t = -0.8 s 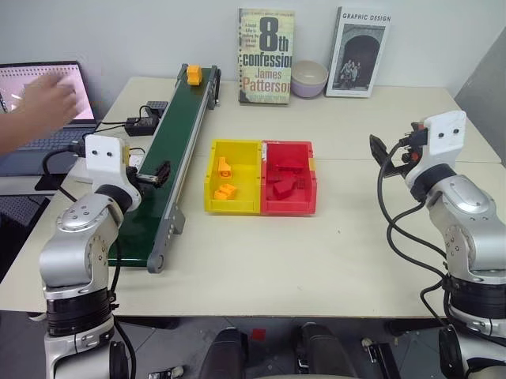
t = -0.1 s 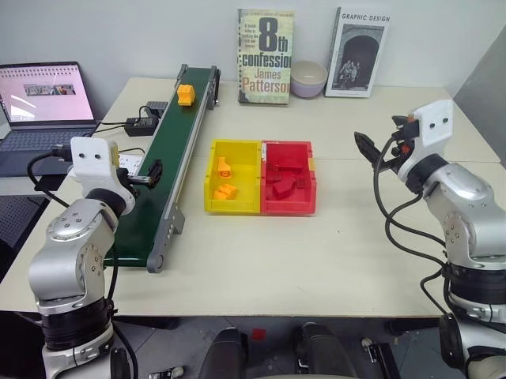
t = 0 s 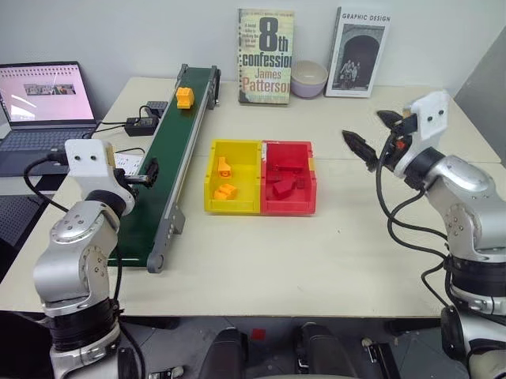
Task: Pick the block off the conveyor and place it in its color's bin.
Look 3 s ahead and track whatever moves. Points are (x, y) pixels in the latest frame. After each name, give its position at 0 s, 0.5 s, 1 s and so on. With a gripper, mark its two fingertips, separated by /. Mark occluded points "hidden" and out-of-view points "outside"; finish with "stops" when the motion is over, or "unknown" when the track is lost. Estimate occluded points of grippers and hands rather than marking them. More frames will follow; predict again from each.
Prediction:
yellow toy block: (185, 98) (181, 114) (172, 134) (164, 155) (169, 164) (195, 152) (223, 154)
left gripper: (155, 159)/(109, 156) (164, 167)/(118, 164) (173, 165)/(127, 163) (181, 164)/(136, 162) (189, 159)/(155, 158) (213, 149)/(185, 145) (240, 153)/(216, 145)
right gripper: (342, 131)/(377, 112) (275, 171)/(284, 132) (274, 177)/(286, 137) (274, 183)/(289, 142) (278, 182)/(295, 141) (287, 174)/(308, 134) (296, 174)/(316, 133)

